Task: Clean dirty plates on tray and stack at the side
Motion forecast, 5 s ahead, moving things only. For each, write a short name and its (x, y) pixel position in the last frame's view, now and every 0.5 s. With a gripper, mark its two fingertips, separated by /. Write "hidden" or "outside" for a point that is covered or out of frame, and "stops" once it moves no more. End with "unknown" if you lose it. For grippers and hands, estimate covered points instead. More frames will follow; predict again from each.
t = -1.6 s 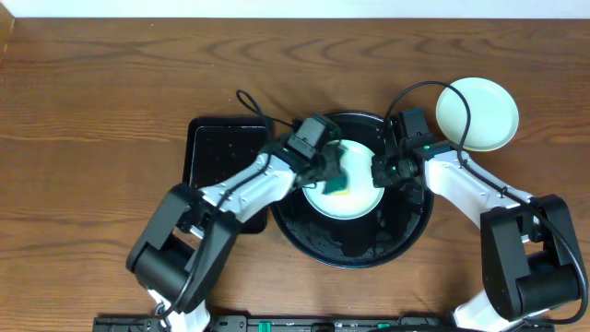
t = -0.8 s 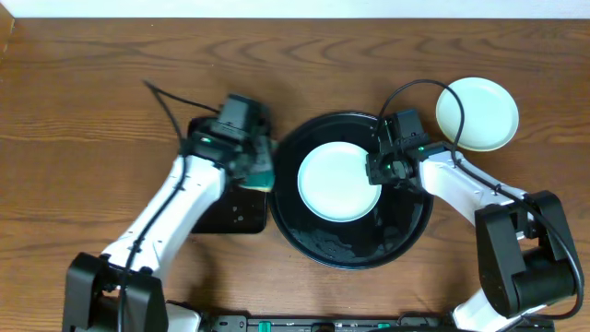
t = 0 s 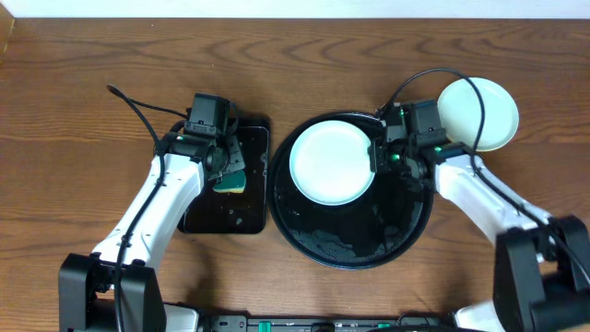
pale green plate: (332, 162) (345, 149) (358, 136) (372, 124) (372, 124) (372, 122) (418, 110) (432, 108) (399, 117) (396, 116) (393, 115)
green and yellow sponge: (230, 172) (231, 175) (232, 178) (233, 182) (233, 182) (235, 176) (239, 175) stops
robot's left gripper: (223, 160)/(225, 160) (226, 170)/(228, 170) (227, 172)/(229, 172) (227, 172)/(229, 172) (227, 172)/(229, 171) (228, 168)/(230, 167) (238, 162)/(241, 162) stops
robot's right gripper: (372, 149)/(372, 149) (398, 129)/(398, 129) (398, 114)/(398, 114) (401, 108)/(401, 108) (401, 108)/(401, 108) (402, 108)/(402, 108) (453, 118)/(453, 118) (483, 113)/(483, 113) (424, 106)/(424, 106) (407, 107)/(407, 107) (421, 103)/(421, 103)

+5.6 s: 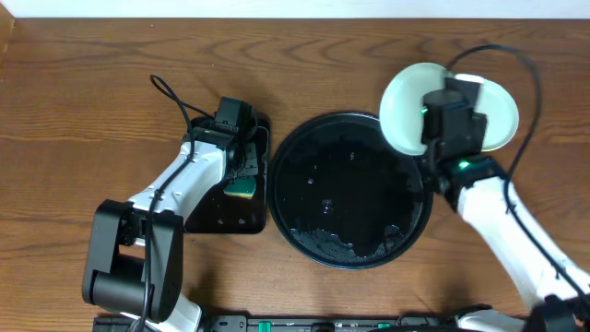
pale green plate: (421, 109) (471, 108) (477, 113) stops
robot's left gripper: (237, 166)/(240, 166) (237, 167)/(239, 166) (231, 167)/(246, 167) (211, 166)/(244, 164) (196, 196)/(231, 191) (182, 194)/(223, 187) (175, 193)/(217, 186) stops
robot's right gripper: (464, 112)/(464, 112) (507, 132)/(507, 132) (496, 102)/(519, 130) (418, 122)/(457, 132) (418, 151)/(462, 157) (427, 179)/(475, 182) (428, 189)/(476, 191) (434, 191)/(484, 194) (447, 178)/(504, 176) (440, 183)/(495, 180) (433, 190)/(485, 187)

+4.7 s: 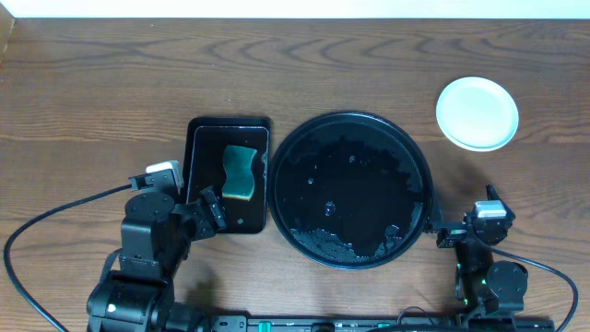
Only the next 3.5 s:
robot's left gripper: (176, 193)/(218, 186) (176, 193)/(218, 186) (176, 193)/(218, 186) (161, 202)/(202, 192) (159, 185)/(200, 180) (162, 190)/(204, 187) stops

